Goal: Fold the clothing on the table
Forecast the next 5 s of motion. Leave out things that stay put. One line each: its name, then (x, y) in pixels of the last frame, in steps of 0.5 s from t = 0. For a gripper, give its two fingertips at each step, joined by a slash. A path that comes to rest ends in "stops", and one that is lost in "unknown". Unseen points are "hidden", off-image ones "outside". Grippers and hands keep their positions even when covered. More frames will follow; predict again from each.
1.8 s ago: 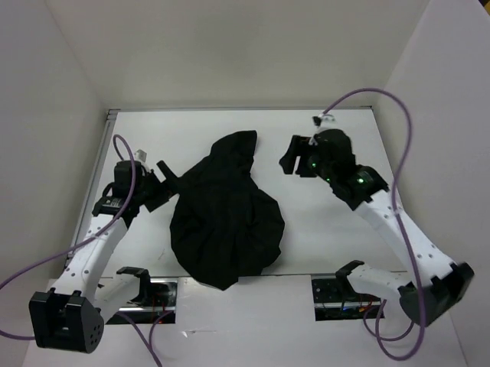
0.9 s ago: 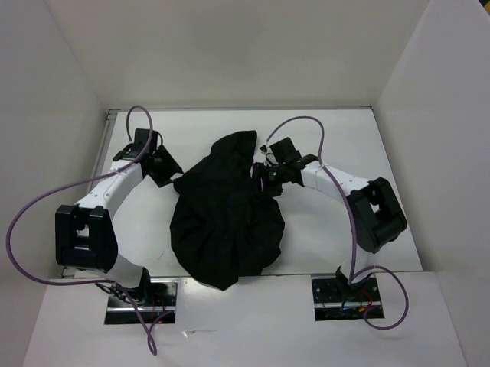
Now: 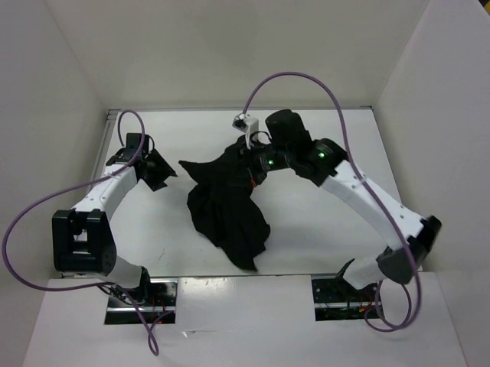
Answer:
black pleated skirt: (227, 200) (265, 218) (266, 220) (241, 211) (229, 205) (246, 207) (255, 208) (255, 208) (255, 208) (256, 209) (264, 210)
robot's left gripper: (166, 184)/(175, 175) (166, 183)/(175, 174) (164, 187)/(173, 178) (149, 174)/(158, 163) (153, 180)/(161, 169) (185, 181)/(199, 175) (270, 182)/(281, 193) (288, 183)/(292, 191) (286, 191)/(289, 198) (287, 202)/(287, 203) (286, 197)/(286, 197)
robot's right gripper: (228, 183)/(228, 183) (276, 151)/(276, 151) (265, 158)/(265, 158) (224, 163)/(224, 163) (267, 141)/(267, 141) (281, 142)/(296, 144) (316, 138)/(333, 144) (322, 149)/(339, 156) stops

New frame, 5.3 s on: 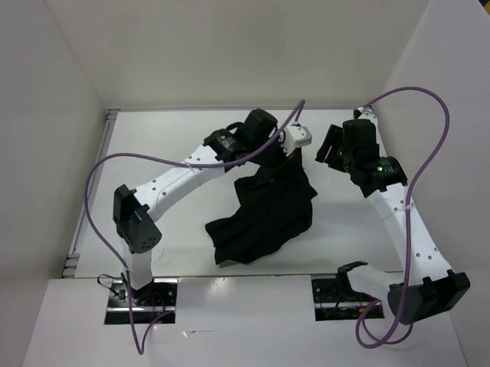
black pleated skirt: (269, 211) (255, 197) (231, 193) (230, 193) (231, 194) (233, 197) (233, 198) (233, 197) (237, 197) (251, 188) (256, 183)
robot's left gripper: (289, 175)/(289, 175) (235, 143)/(235, 143) (202, 135)/(202, 135) (197, 140)/(197, 140) (195, 146)/(195, 146) (194, 150)/(194, 150) (194, 150)/(194, 150) (199, 146)/(199, 146) (190, 151)/(190, 151) (204, 144)/(206, 141) (197, 140)/(204, 134)
robot's right gripper: (320, 152)/(338, 159) (310, 151)/(329, 158) (282, 163)/(300, 165) (253, 147)/(267, 142) (245, 152)/(255, 146) (243, 146)/(253, 140) (248, 148)/(248, 148) (263, 152)/(263, 152) (286, 181)/(286, 181) (300, 139)/(306, 142) (285, 138)/(296, 140)

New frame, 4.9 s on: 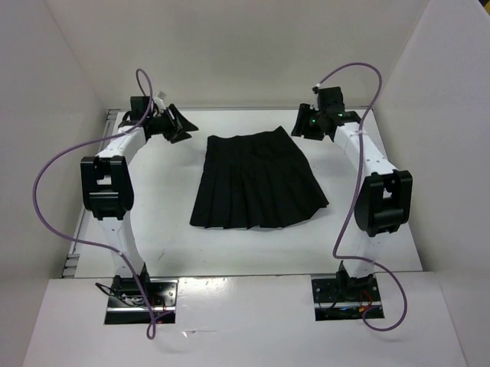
black pleated skirt: (256, 183) (256, 183) (252, 200) (250, 214) (250, 215) (250, 215) (250, 213) (247, 208) (245, 203) stops
robot's left gripper: (192, 136)/(198, 129) (202, 154)/(214, 151) (190, 164)/(203, 162) (204, 134)/(217, 136) (223, 152)/(230, 154) (237, 162)/(237, 162) (237, 162)/(237, 162) (220, 160)/(220, 160) (212, 156)/(212, 156) stops
robot's right gripper: (292, 134)/(303, 136) (278, 162)/(286, 163) (271, 191)/(278, 192) (274, 170)/(283, 171) (302, 158)/(311, 160) (313, 169)/(321, 172) (307, 177)/(311, 178) (313, 169)/(316, 171) (307, 161)/(317, 165) (291, 164)/(296, 167) (295, 156)/(295, 156)

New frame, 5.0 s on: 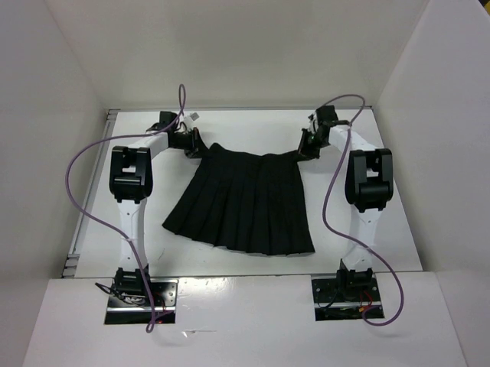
black pleated skirt: (245, 203) (250, 98) (255, 139) (245, 180) (246, 203) (252, 221) (258, 239) (269, 184) (280, 119) (291, 176) (294, 213)
robot's left gripper: (213, 156)/(213, 156) (209, 73)/(209, 73) (200, 102)/(200, 102) (185, 118)/(185, 118) (204, 104)/(204, 104) (203, 115)/(203, 115) (210, 208)/(210, 208) (220, 157)/(220, 157) (210, 82)/(210, 82) (221, 212)/(222, 211) (216, 214)/(228, 211)
robot's right gripper: (294, 160)/(294, 160) (307, 78)/(307, 78) (317, 102)/(317, 102) (327, 131)/(327, 131) (303, 105)/(303, 105) (305, 129)/(305, 129) (304, 222)/(304, 222) (314, 167)/(314, 167) (334, 100)/(334, 100) (293, 229)/(293, 229) (301, 243)/(301, 243)

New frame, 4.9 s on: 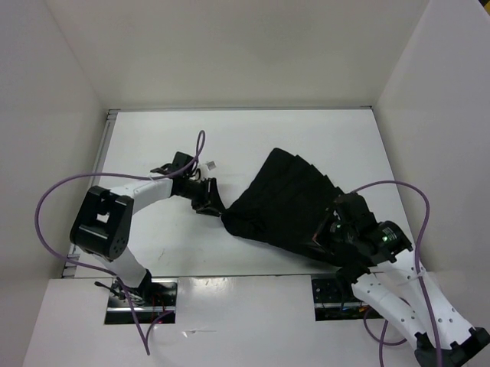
black pleated skirt: (292, 209) (298, 225) (287, 219) (276, 213) (266, 206) (266, 206) (266, 206) (263, 196) (261, 193) stops
robot's left gripper: (219, 215)/(227, 212) (228, 179)/(231, 178) (272, 186)/(272, 186) (253, 189)/(253, 189) (224, 188)/(224, 188) (207, 150)/(215, 148) (190, 184)/(210, 180) (187, 195)/(207, 189) (192, 216)/(209, 210) (201, 233)/(213, 227) (212, 231)/(212, 231)
robot's right gripper: (301, 242)/(301, 242) (303, 225)/(309, 229) (308, 222)/(308, 222) (309, 227)/(309, 227) (308, 184)/(308, 184) (310, 151)/(310, 151) (309, 206)/(309, 206) (301, 184)/(301, 184) (307, 181)/(313, 184) (306, 204)/(314, 210) (305, 215)/(315, 223)

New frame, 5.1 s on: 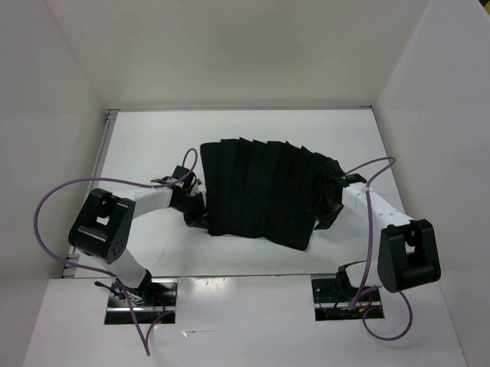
black pleated skirt: (265, 190) (266, 188) (265, 187) (265, 160) (259, 186) (255, 195) (257, 186) (258, 182) stops
robot's left gripper: (213, 227)/(213, 227) (212, 222)/(212, 222) (207, 219)/(207, 219) (215, 169)/(215, 169) (203, 209)/(203, 209) (200, 189)/(200, 189) (206, 173)/(206, 173) (209, 156)/(220, 144) (206, 151)/(206, 151) (213, 166)/(213, 166) (244, 167)/(244, 167)
robot's right gripper: (304, 219)/(314, 228) (296, 234)/(308, 243) (300, 246)/(300, 246) (306, 174)/(306, 174) (291, 228)/(291, 228) (310, 208)/(310, 208) (309, 194)/(309, 194) (310, 168)/(320, 176) (307, 184)/(323, 194) (298, 205)/(314, 215) (301, 205)/(301, 205)

